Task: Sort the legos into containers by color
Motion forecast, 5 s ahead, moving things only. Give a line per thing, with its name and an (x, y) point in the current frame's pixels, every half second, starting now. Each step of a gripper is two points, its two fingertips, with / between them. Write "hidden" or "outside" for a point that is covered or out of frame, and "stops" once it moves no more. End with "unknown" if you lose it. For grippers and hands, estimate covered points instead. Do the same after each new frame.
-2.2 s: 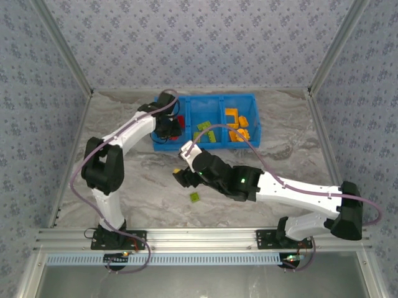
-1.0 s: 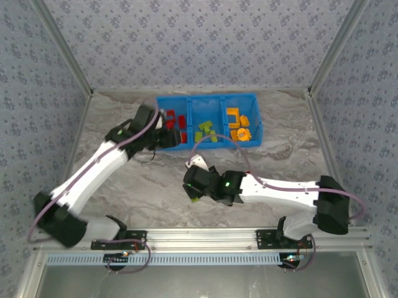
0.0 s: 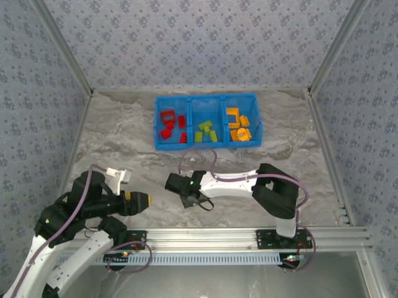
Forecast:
robot's left gripper: (139, 197)/(151, 198) (142, 192)/(154, 191) (174, 153)/(188, 154) (180, 151)/(195, 153) (180, 152)/(196, 154) (199, 160)/(214, 163) (219, 171)/(234, 175) (225, 185)/(243, 197) (228, 182)/(244, 197) (226, 182)/(240, 196) (226, 182)/(236, 192)
robot's right gripper: (189, 200)/(200, 196) (193, 192)/(199, 190) (208, 136)/(214, 136) (205, 136)/(211, 136) (202, 135)/(214, 134) (239, 136)/(253, 136) (258, 174)/(272, 175) (261, 170)/(278, 172) (269, 169)/(287, 172) (266, 169)/(284, 172) (269, 173)/(286, 175)

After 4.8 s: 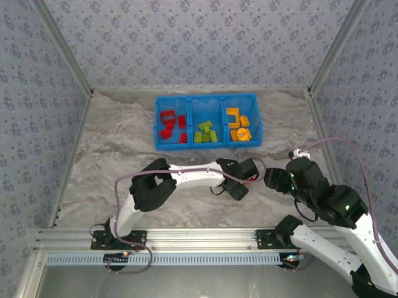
orange lego brick: (241, 180) (239, 181) (239, 181) (239, 181) (239, 181) (239, 181) (239, 181) (240, 184) (240, 188) (239, 190) (238, 192)
robot's left gripper: (229, 184)/(239, 193) (214, 160)/(225, 168) (202, 112)/(214, 116) (202, 110)/(213, 116) (199, 111)/(215, 118) (195, 107)/(211, 113) (179, 148)/(197, 154) (170, 171)/(187, 175) (174, 174)/(191, 178) (185, 183)/(202, 190) (189, 185)/(205, 194)
robot's right gripper: (268, 172)/(286, 175) (256, 168)/(273, 169) (213, 155)/(229, 149) (215, 148)/(233, 144) (216, 149)/(234, 145) (229, 170)/(245, 172) (224, 172)/(241, 170) (223, 177)/(238, 173) (230, 186)/(245, 182) (232, 189)/(250, 189) (234, 189)/(248, 194)

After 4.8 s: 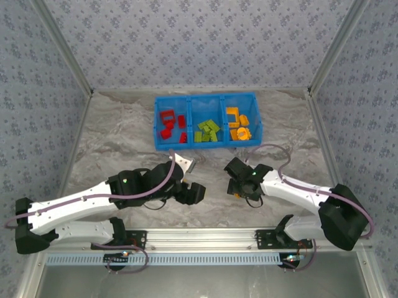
orange lego brick: (238, 191) (238, 192) (238, 192) hidden (243, 122) (246, 122) (250, 121) stops
red square lego brick: hidden hidden hidden (251, 178) (251, 178) (251, 178) (251, 178) (250, 178) (250, 178) (247, 178) (223, 169)
robot's left gripper: (186, 183)/(203, 190) (184, 190)/(200, 199) (182, 185)/(198, 194) (196, 156)/(215, 163) (203, 156)/(222, 163) (205, 158)/(224, 165) (220, 166)/(238, 170) (240, 179)/(259, 175) (240, 184)/(255, 179) (243, 182)/(250, 179) (222, 176)/(228, 174)
robot's right gripper: (234, 190)/(249, 194) (236, 189)/(246, 194) (238, 180)/(243, 182) (242, 122)/(248, 123) (244, 114)/(249, 114) (239, 114)/(251, 112) (251, 104)/(267, 105) (264, 162)/(280, 162) (265, 171)/(279, 171) (265, 173)/(279, 173) (253, 177)/(265, 174)

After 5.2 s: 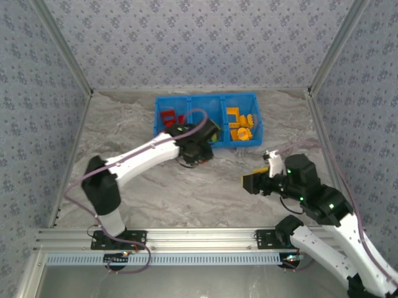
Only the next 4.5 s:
red square lego brick: (203, 160) (167, 135) (174, 132) (178, 137) stops
robot's left gripper: (200, 160)/(206, 158) (164, 135)/(170, 134) (171, 132)/(177, 131) (166, 136)/(178, 134) (145, 127)/(166, 120) (100, 150)/(123, 138) (98, 174)/(120, 166) (102, 158)/(123, 152) (107, 148)/(128, 143) (108, 146)/(128, 142)
robot's right gripper: (241, 177)/(252, 173) (189, 185)/(201, 172) (186, 174)/(201, 162) (186, 173)/(203, 160) (186, 164)/(205, 151) (226, 134)/(254, 132) (280, 159)/(304, 166) (273, 150)/(295, 156) (271, 143)/(293, 147) (269, 142)/(290, 145)

